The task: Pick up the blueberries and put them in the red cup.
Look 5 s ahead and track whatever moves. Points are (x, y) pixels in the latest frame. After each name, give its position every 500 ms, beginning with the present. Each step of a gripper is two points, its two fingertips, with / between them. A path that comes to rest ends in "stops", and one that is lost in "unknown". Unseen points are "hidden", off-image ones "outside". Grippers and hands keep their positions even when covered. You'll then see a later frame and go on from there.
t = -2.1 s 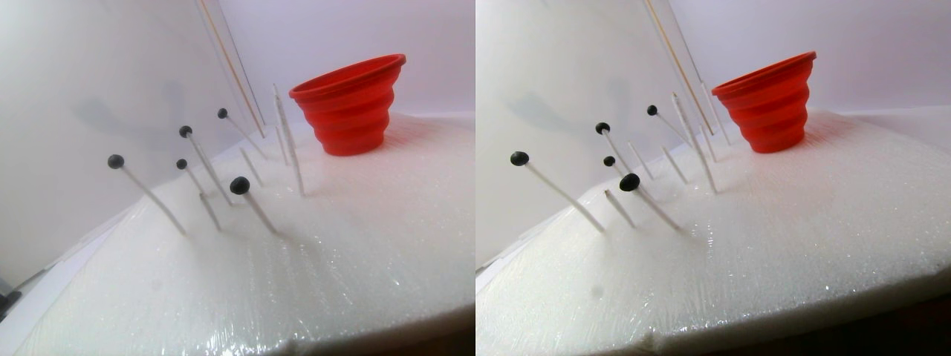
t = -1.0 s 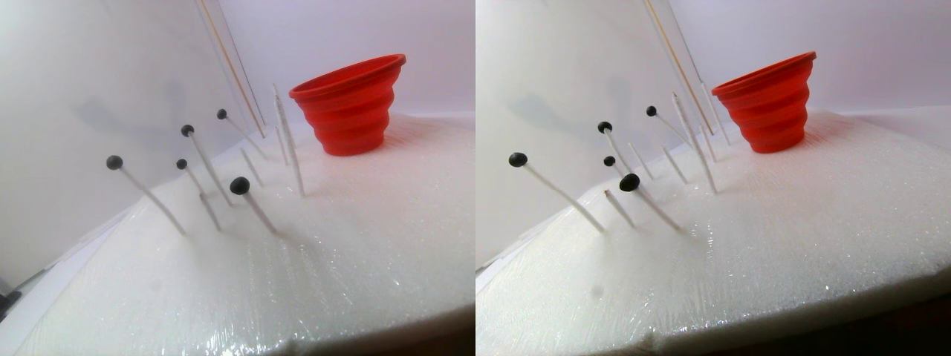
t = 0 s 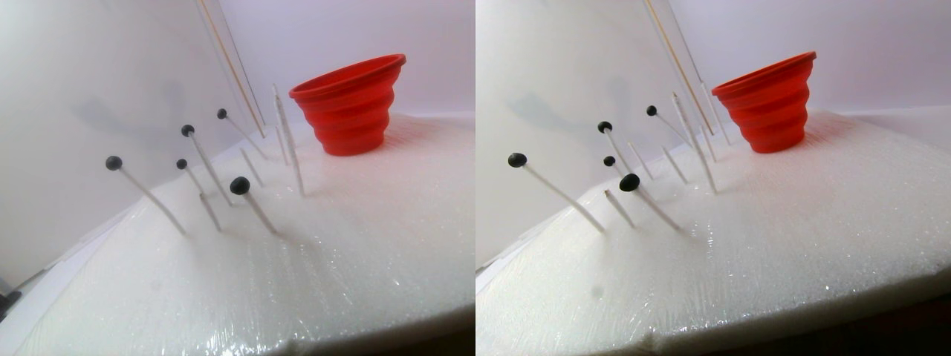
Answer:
black gripper with pink fingertips: outside outside outside outside outside outside (156, 4)/(192, 7) (158, 33)/(193, 36) (163, 57)/(196, 58) (166, 76)/(196, 77) (169, 95)/(198, 94)

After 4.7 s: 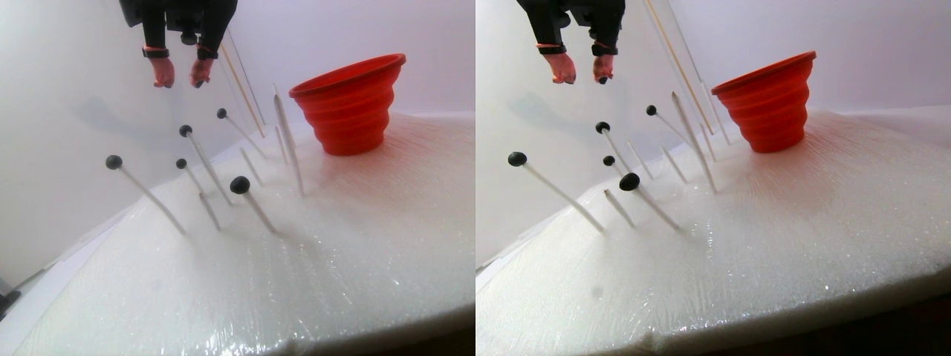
dark blueberry: (186, 131) (186, 131) (186, 131) (186, 131) (186, 131) (186, 131) (187, 130) (187, 125) (188, 108) (201, 94) (221, 83)
black gripper with pink fingertips: (168, 85)/(198, 85) (170, 104)/(198, 103) (172, 120)/(199, 117) (170, 127)/(198, 123) (170, 134)/(199, 128) (173, 138)/(199, 132) (175, 139)/(200, 133) (175, 134)/(201, 129) (176, 117)/(201, 113) (189, 104)/(214, 100) (210, 93)/(234, 89)

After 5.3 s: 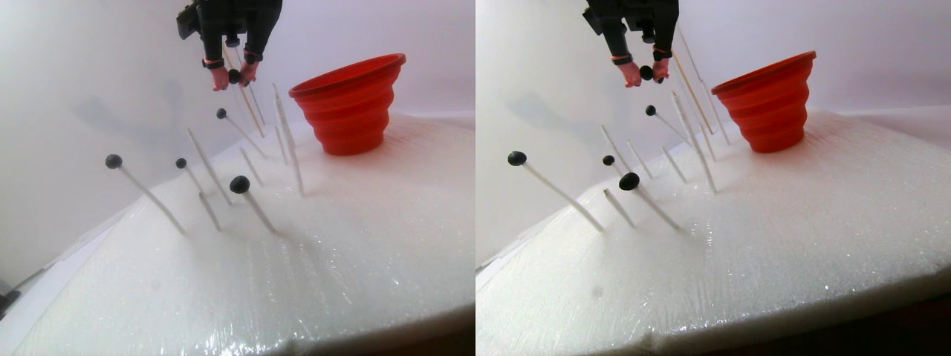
dark blueberry: (233, 76) (262, 73) (284, 68) (301, 58) (311, 67) hidden hidden hidden hidden hidden hidden
black gripper with pink fingertips: (223, 86)/(245, 82) (250, 85)/(273, 79) (273, 82)/(295, 75) (290, 72)/(313, 64) (297, 80)/(322, 71) (283, 80)/(308, 70) (259, 80)/(282, 70) (235, 81)/(256, 71) (220, 85)/(241, 76) (213, 98)/(236, 89) (210, 115)/(234, 105)

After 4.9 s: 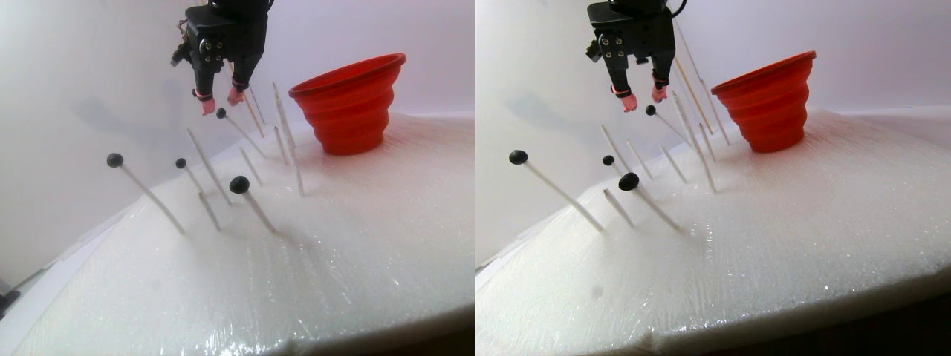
dark blueberry: (221, 113) (221, 113) (221, 113) (221, 113) (221, 113) (223, 112) (224, 111) (222, 108) (224, 98) (229, 89) (242, 80)
black gripper with pink fingertips: (210, 113)/(233, 104) (212, 119)/(235, 108) (212, 119)/(234, 109) (210, 121)/(233, 110) (208, 123)/(232, 113) (211, 121)/(232, 112) (212, 119)/(233, 110) (212, 116)/(232, 107) (214, 107)/(234, 98) (219, 96)/(239, 89) (232, 89)/(252, 80)

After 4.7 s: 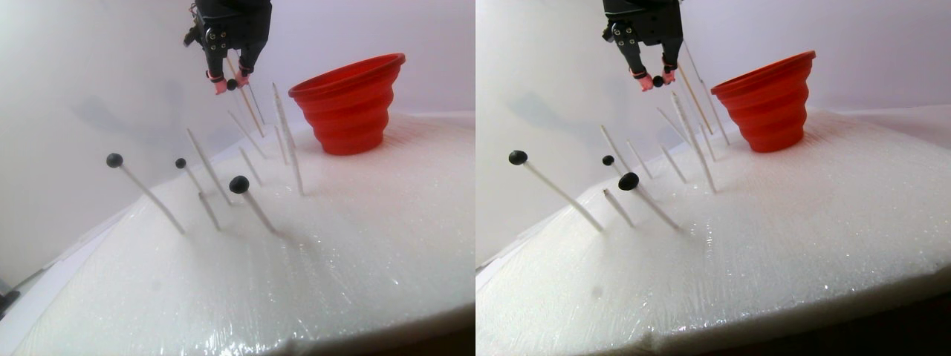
dark blueberry: (232, 85) (249, 77) (267, 72) (288, 66) (309, 58) hidden hidden hidden hidden hidden hidden
black gripper with pink fingertips: (221, 92)/(241, 85) (239, 86)/(259, 77) (257, 82)/(277, 72) (277, 77)/(299, 66) (297, 70)/(319, 59) (300, 74)/(324, 62) (287, 74)/(311, 61) (267, 65)/(290, 55) (245, 53)/(270, 44) (226, 72)/(253, 64) (207, 90)/(236, 83)

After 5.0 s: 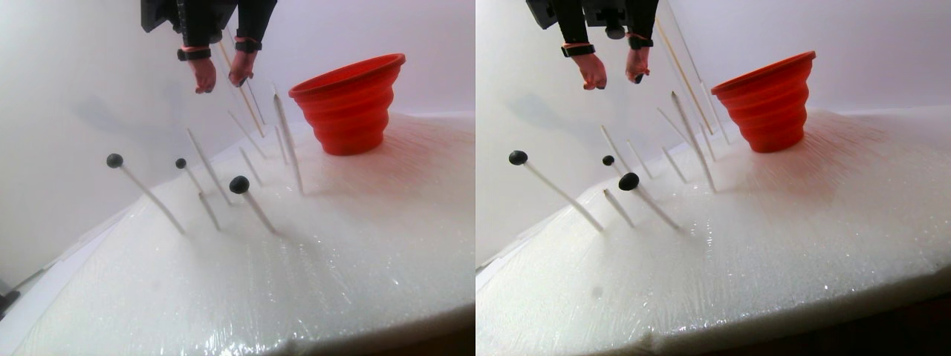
black gripper with pink fingertips: (207, 90)/(236, 83) (202, 114)/(231, 107) (202, 139)/(232, 130) (205, 164)/(234, 153) (211, 177)/(239, 164) (217, 186)/(244, 172) (224, 196)/(250, 179) stops

